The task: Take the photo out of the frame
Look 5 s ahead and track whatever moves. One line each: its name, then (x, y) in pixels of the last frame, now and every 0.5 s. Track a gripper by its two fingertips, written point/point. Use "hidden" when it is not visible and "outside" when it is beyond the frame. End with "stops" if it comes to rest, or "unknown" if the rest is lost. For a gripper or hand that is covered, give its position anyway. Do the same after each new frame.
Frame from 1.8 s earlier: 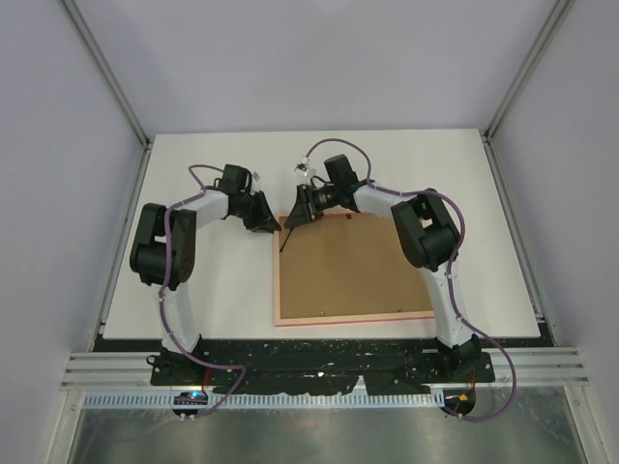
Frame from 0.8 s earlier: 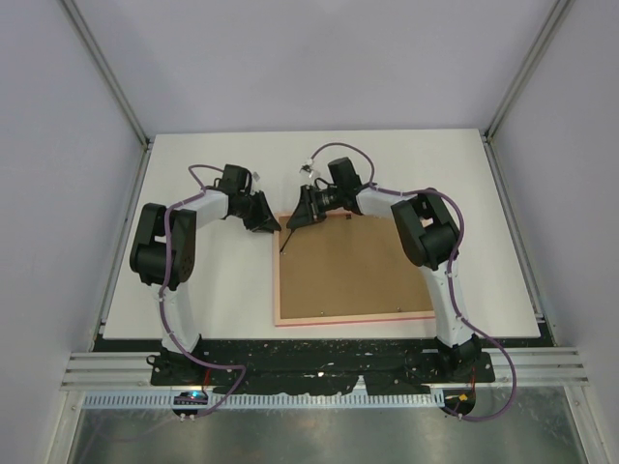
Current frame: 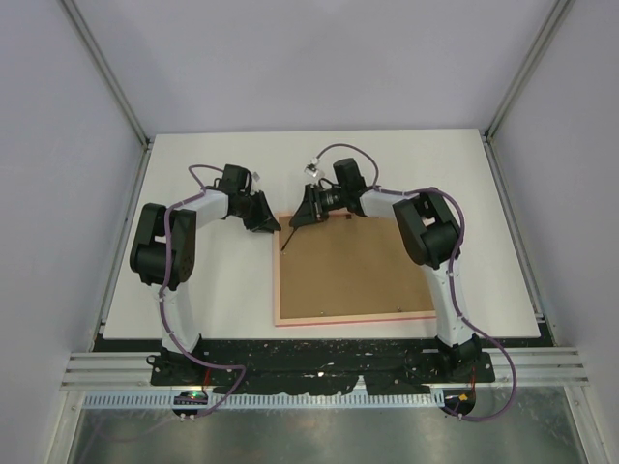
black screwdriver: (295, 228) (294, 229) (293, 229) (293, 231) (292, 233) (289, 231) (280, 226) (279, 226) (281, 228) (279, 233) (277, 234)
robot's right gripper: (290, 226)/(293, 226) (288, 228)/(290, 228) (288, 227)/(290, 227) (289, 227)/(291, 227) (288, 230)/(290, 230) (288, 230)/(290, 230) (277, 218)/(280, 215) (275, 225)/(279, 219) (284, 225)/(288, 219) (277, 233)/(281, 226) (275, 233)/(278, 227)

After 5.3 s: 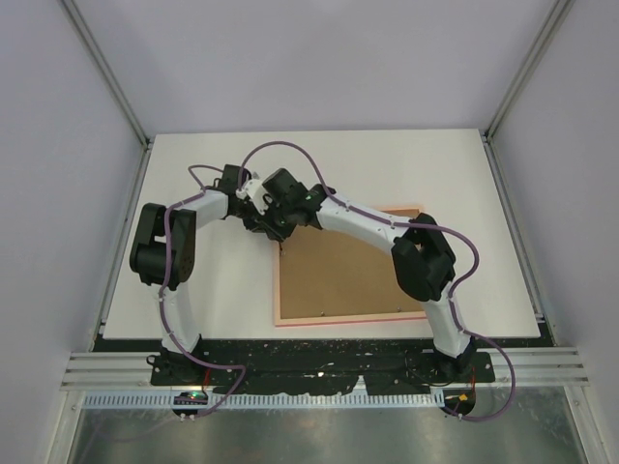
black screwdriver: (277, 235) (276, 235) (277, 234) (278, 234) (278, 234) (280, 232) (288, 217) (293, 207) (289, 213) (284, 225) (280, 233)
robot's right gripper: (271, 237)/(274, 231) (270, 234)/(274, 228) (270, 235)/(274, 230) (269, 237)/(273, 231) (269, 237)/(273, 232) (270, 237)/(273, 231) (283, 221)/(288, 214) (292, 204)/(297, 198) (287, 210)/(292, 204) (276, 225)/(281, 220) (272, 235)/(277, 229)

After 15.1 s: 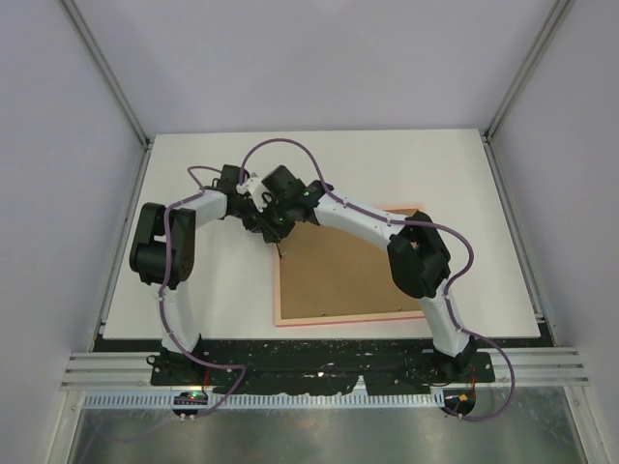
black screwdriver: (276, 240) (277, 238) (278, 235) (278, 231) (277, 234) (277, 233) (276, 235) (276, 240) (278, 244) (335, 222) (422, 213)
robot's right gripper: (266, 241)/(270, 235) (270, 237)/(274, 231) (270, 235)/(275, 229) (270, 229)/(275, 224) (266, 234)/(271, 229) (269, 232)/(274, 227) (266, 235)/(270, 230) (266, 242)/(270, 236) (268, 247)/(271, 241) (323, 221)/(327, 215) (421, 209)/(429, 205)

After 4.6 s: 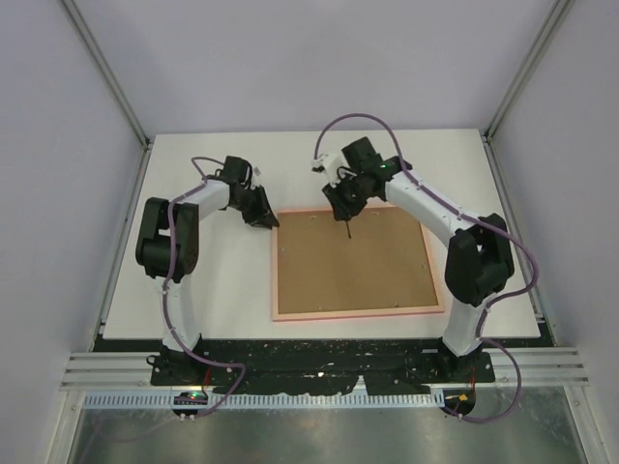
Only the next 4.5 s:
pink picture frame: (353, 260) (347, 255) (348, 252) stops
black screwdriver: (345, 218) (435, 212) (446, 232) (438, 226) (423, 211) (419, 211) (422, 213) (428, 228) (427, 232) (421, 216)
robot's left gripper: (273, 225)/(276, 224) (271, 218)/(274, 217) (272, 210)/(282, 207) (260, 227)/(272, 225) (260, 249)/(272, 249) (265, 254)/(272, 255) (268, 244)/(273, 244) (275, 225)/(279, 226) (274, 225)/(281, 226) (254, 225)/(265, 229)
robot's right gripper: (337, 218)/(341, 213) (428, 210)/(435, 206) (446, 237)/(453, 232) (434, 232)/(440, 227) (420, 216)/(425, 211) (418, 215)/(424, 210) (422, 218)/(428, 213) (427, 232)/(433, 227) (422, 249)/(427, 244) (424, 209)/(431, 204)

